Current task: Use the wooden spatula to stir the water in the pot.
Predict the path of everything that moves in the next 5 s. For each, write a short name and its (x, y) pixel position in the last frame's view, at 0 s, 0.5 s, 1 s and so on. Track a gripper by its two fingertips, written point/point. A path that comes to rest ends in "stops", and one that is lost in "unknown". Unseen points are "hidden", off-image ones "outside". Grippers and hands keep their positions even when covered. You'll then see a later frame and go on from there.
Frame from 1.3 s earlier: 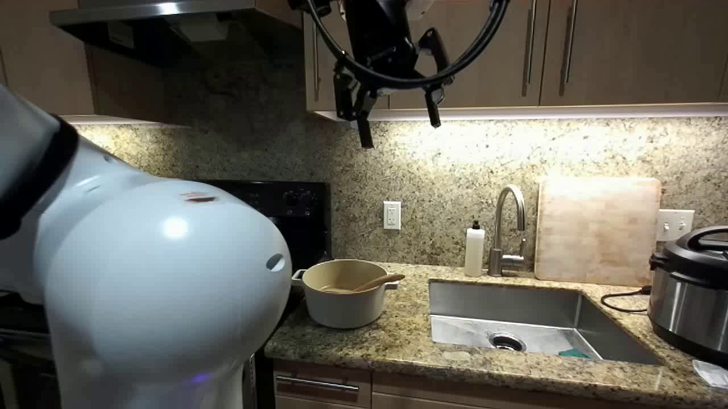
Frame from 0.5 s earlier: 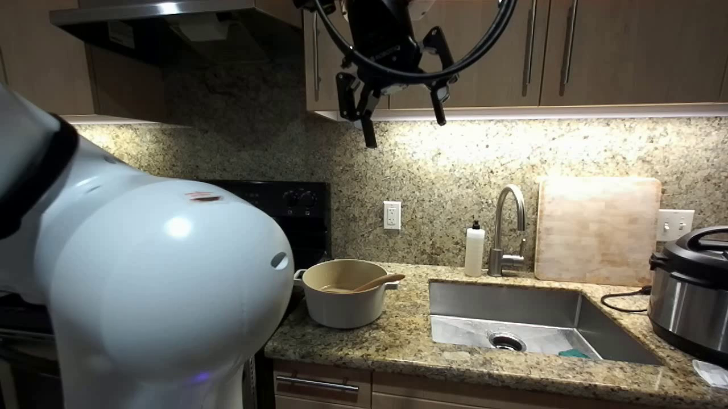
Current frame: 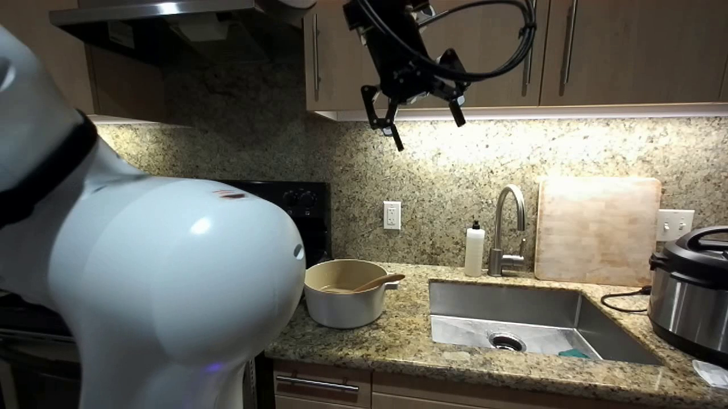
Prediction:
gripper: (461, 126)/(406, 150) (431, 157)/(394, 174) (403, 188)/(380, 204) (403, 189)/(380, 206) (407, 186)/(393, 201) (411, 215)/(407, 226) (401, 228)/(398, 242) (398, 254)/(390, 266) (395, 266)/(384, 276) (397, 273)/(382, 281) (397, 276)/(387, 281)

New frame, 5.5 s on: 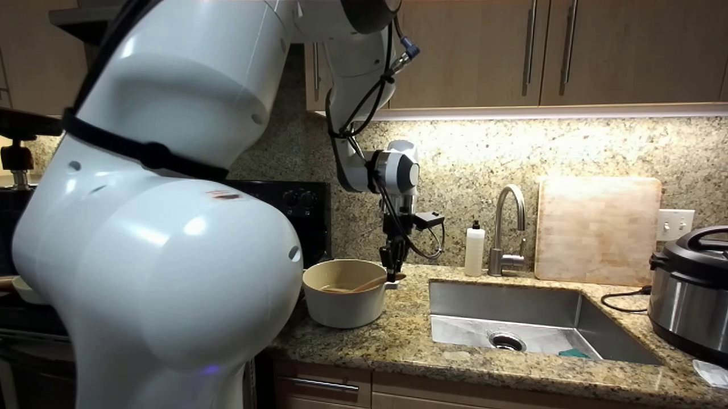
wooden spatula: (366, 286) (364, 282) (364, 278) (373, 274) (373, 269) (352, 272) (358, 274) (370, 273) (380, 268) (368, 269) (355, 270)
gripper: (395, 280)/(391, 283) (395, 275)/(391, 278) (393, 255)/(389, 258) (402, 248)/(396, 250) (394, 245)/(388, 247) (375, 247)/(370, 249) (387, 249)/(382, 252) (397, 247)/(392, 250) (402, 242)/(396, 245) (391, 246)/(385, 248) (381, 246)/(377, 249)

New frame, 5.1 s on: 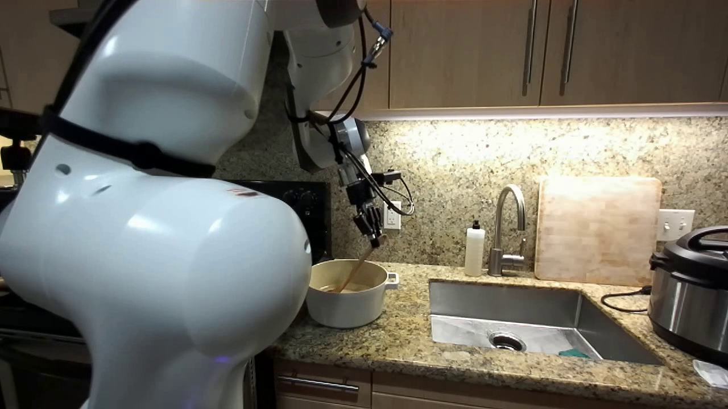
wooden spatula: (354, 270) (363, 268) (372, 266) (368, 268) (357, 272) (353, 269) (366, 270) (372, 265) (378, 259) (362, 265) (354, 268)
gripper: (380, 245)/(377, 248) (390, 240)/(386, 243) (398, 237)/(393, 239) (392, 237)/(387, 239) (382, 247)/(377, 249) (379, 244)/(375, 246) (392, 242)/(387, 244) (401, 232)/(395, 234) (401, 228)/(394, 229) (385, 236)/(380, 237) (375, 241)/(372, 243)

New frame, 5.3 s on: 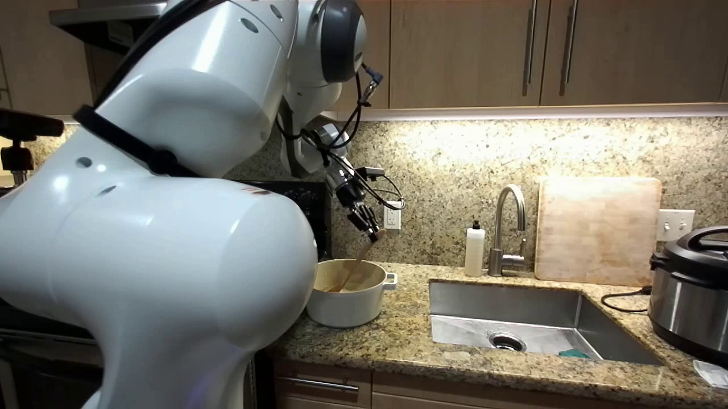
wooden spatula: (354, 267) (374, 267) (382, 260) (367, 262) (353, 267) (362, 266) (371, 265) (383, 256) (373, 258) (354, 266) (356, 264)
gripper: (380, 240)/(376, 241) (400, 234)/(395, 236) (404, 229)/(399, 231) (386, 233)/(382, 235) (378, 241)/(374, 242) (388, 237)/(384, 238) (398, 234)/(394, 236) (405, 224)/(401, 225) (395, 226)/(390, 227) (380, 239)/(378, 240) (384, 235)/(382, 236)

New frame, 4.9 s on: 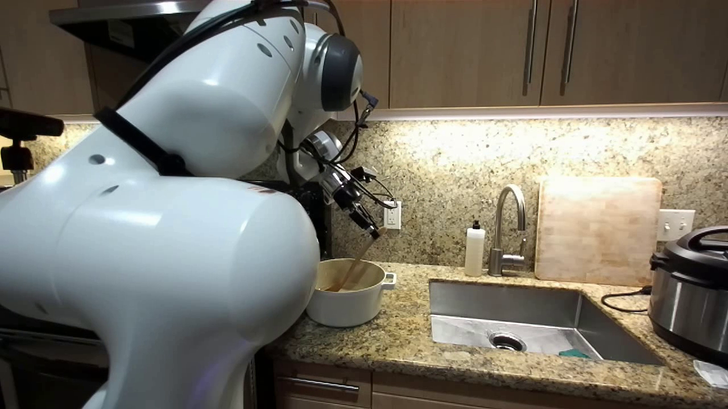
wooden spatula: (351, 265) (369, 262) (379, 253) (364, 257) (349, 261) (348, 260) (355, 264) (369, 264) (378, 261) (367, 263) (352, 267)
gripper: (381, 237)/(379, 238) (395, 230)/(393, 231) (402, 218)/(399, 219) (385, 223)/(382, 223) (371, 232)/(370, 232) (373, 231)/(371, 231) (383, 233)/(381, 234) (397, 235)/(394, 237) (403, 229)/(399, 230) (390, 236)/(386, 236) (377, 240)/(376, 241)

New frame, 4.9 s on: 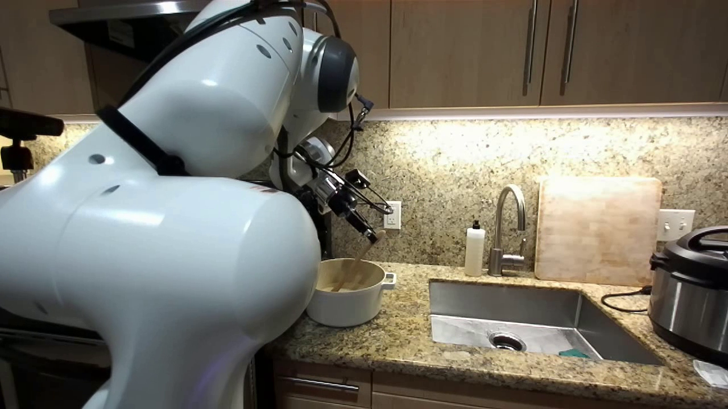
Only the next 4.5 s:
wooden spatula: (353, 268) (351, 263) (363, 260) (373, 259) (378, 259) (359, 267) (352, 268) (365, 267) (373, 266) (366, 258)
gripper: (379, 242)/(377, 242) (378, 235)/(376, 235) (389, 231)/(387, 232) (401, 226)/(398, 227) (404, 227)/(401, 227) (386, 240)/(383, 240) (380, 241)/(378, 241) (394, 236)/(391, 237) (404, 234)/(400, 235) (389, 227)/(386, 228)

